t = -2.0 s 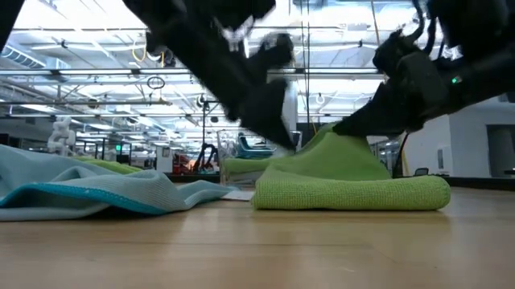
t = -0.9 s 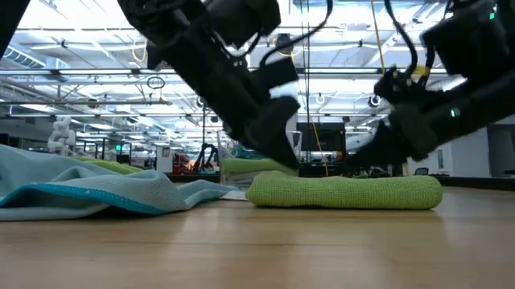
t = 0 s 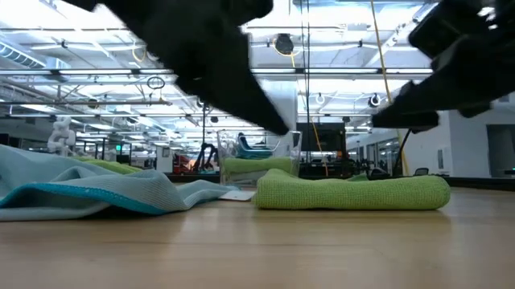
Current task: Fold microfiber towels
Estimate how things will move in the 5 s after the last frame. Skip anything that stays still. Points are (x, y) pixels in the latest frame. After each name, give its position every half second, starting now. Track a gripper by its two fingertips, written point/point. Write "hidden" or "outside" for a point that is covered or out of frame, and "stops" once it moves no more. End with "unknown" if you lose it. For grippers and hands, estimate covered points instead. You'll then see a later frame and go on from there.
green microfiber towel: (351, 193) (351, 193) (351, 192) (350, 192) (350, 185) (351, 173) (356, 163) (366, 155) (375, 147) (375, 108) (371, 165)
robot's left gripper: (283, 131)/(286, 131) (284, 149)/(283, 177) (286, 189)/(286, 205) (277, 220)/(277, 230) (283, 178)/(283, 178) (286, 158)/(286, 158) (292, 149)/(293, 148) (292, 148)/(293, 148) (280, 130)/(279, 127) (275, 41)/(274, 36) (283, 131)/(283, 130)
robot's right gripper: (386, 120)/(370, 133) (406, 126)/(387, 140) (407, 127)/(388, 140) (403, 119)/(385, 132) (390, 111)/(368, 117) (392, 186)/(364, 159) (403, 189)/(380, 160) (404, 201)/(396, 193) (477, 163)/(471, 164) (494, 81)/(489, 84) (426, 152)/(425, 154)

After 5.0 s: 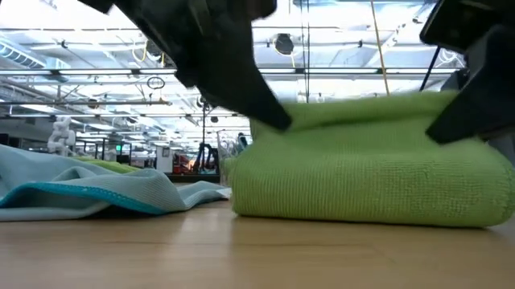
green microfiber towel: (371, 165) (360, 173) (358, 179) (357, 185) (347, 190) (346, 191) (346, 191) (345, 191) (341, 191) (330, 190) (311, 168)
robot's left gripper: (283, 131)/(283, 130) (275, 147)/(278, 145) (293, 87)/(302, 78) (303, 148)/(306, 149) (282, 201)/(283, 202) (293, 131)/(294, 131) (286, 74)/(290, 69) (331, 144)/(338, 186) (297, 192)/(293, 231) (291, 217)/(287, 235) (287, 179)/(287, 180)
robot's right gripper: (426, 152)/(425, 154) (409, 161)/(405, 167) (415, 131)/(407, 147) (351, 109)/(348, 120) (348, 207)/(349, 207) (340, 148)/(340, 150) (363, 127)/(360, 130) (329, 178)/(328, 180) (327, 211)/(327, 212) (327, 211)/(327, 212) (357, 126)/(354, 127)

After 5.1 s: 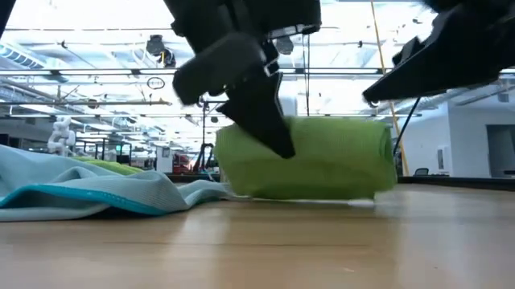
green microfiber towel: (305, 158) (282, 97) (265, 104) (259, 127) (261, 133) (260, 137) (260, 148) (262, 154) stops
robot's left gripper: (288, 158)/(287, 159) (275, 91)/(275, 91) (257, 84)/(258, 85) (256, 125)/(256, 126) (260, 113)/(261, 114) (254, 128)/(255, 130) (252, 140)/(253, 142) (255, 143)/(258, 145) (255, 127)/(259, 129) (264, 117)/(268, 116) (263, 125)/(265, 124)
robot's right gripper: (369, 107)/(364, 109) (371, 101)/(363, 98) (372, 112)/(364, 103) (366, 117)/(364, 103) (369, 133)/(369, 119) (361, 127)/(362, 114) stops

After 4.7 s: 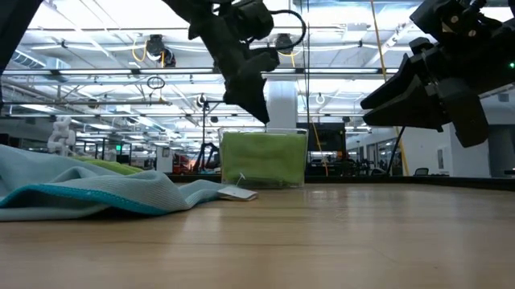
green microfiber towel: (263, 157) (263, 157) (263, 157) (264, 159) (266, 162) (266, 164) (266, 164) (266, 164) (266, 165) (267, 169) (267, 171)
robot's left gripper: (265, 124)/(266, 124) (266, 110)/(267, 110) (269, 112)/(269, 112) (273, 141)/(274, 141) (277, 157)/(278, 157) (243, 81)/(244, 81) (193, 100)/(194, 100) (174, 130)/(174, 130) (178, 110)/(178, 110) stops
robot's right gripper: (361, 127)/(362, 113) (360, 125)/(361, 112) (360, 131)/(359, 117) (360, 131)/(358, 117) (360, 132)/(358, 117) (335, 115)/(337, 109) (272, 94)/(272, 95) (244, 136)/(246, 137) (246, 130)/(246, 130) (238, 172)/(238, 172) (239, 188)/(239, 188)

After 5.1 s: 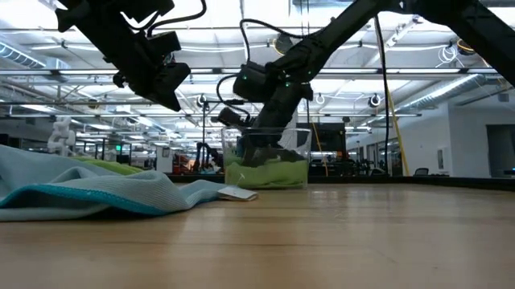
robot's right gripper: (239, 181)/(239, 181) (254, 145)/(254, 145) (260, 143)/(260, 143) (269, 144)/(269, 144) (284, 154)/(284, 154) (264, 131)/(264, 131) (284, 170)/(284, 170) (290, 184)/(290, 184) (284, 156)/(284, 156) (280, 163)/(280, 163) (282, 178)/(282, 178)

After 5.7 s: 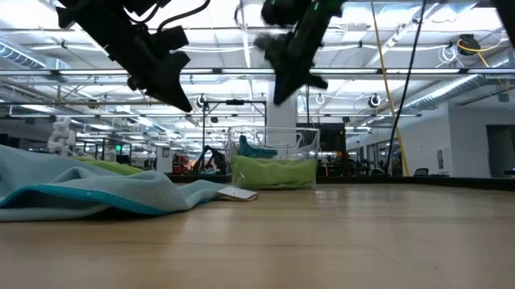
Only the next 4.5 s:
light blue towel with teal trim: (90, 188) (90, 188) (90, 188) (90, 188) (91, 188) (91, 188) (107, 180) (145, 160) (176, 146) (178, 151)
robot's left gripper: (190, 111)/(191, 111) (169, 112)/(169, 111) (82, 152)/(57, 153) (122, 140)/(104, 147) (177, 124)/(180, 130) (202, 180)/(210, 195) (216, 171)/(215, 171) (282, 55)/(282, 54) (304, 20)/(305, 18) (312, 20)/(313, 18)
robot's right gripper: (276, 110)/(276, 110) (302, 70)/(302, 70) (325, 75)/(325, 75) (379, 45)/(379, 45) (403, 31)/(403, 31) (408, 68)/(408, 68) (403, 69)/(403, 69) (380, 50)/(370, 75) (329, 6)/(317, 79) (306, 18)/(302, 60)

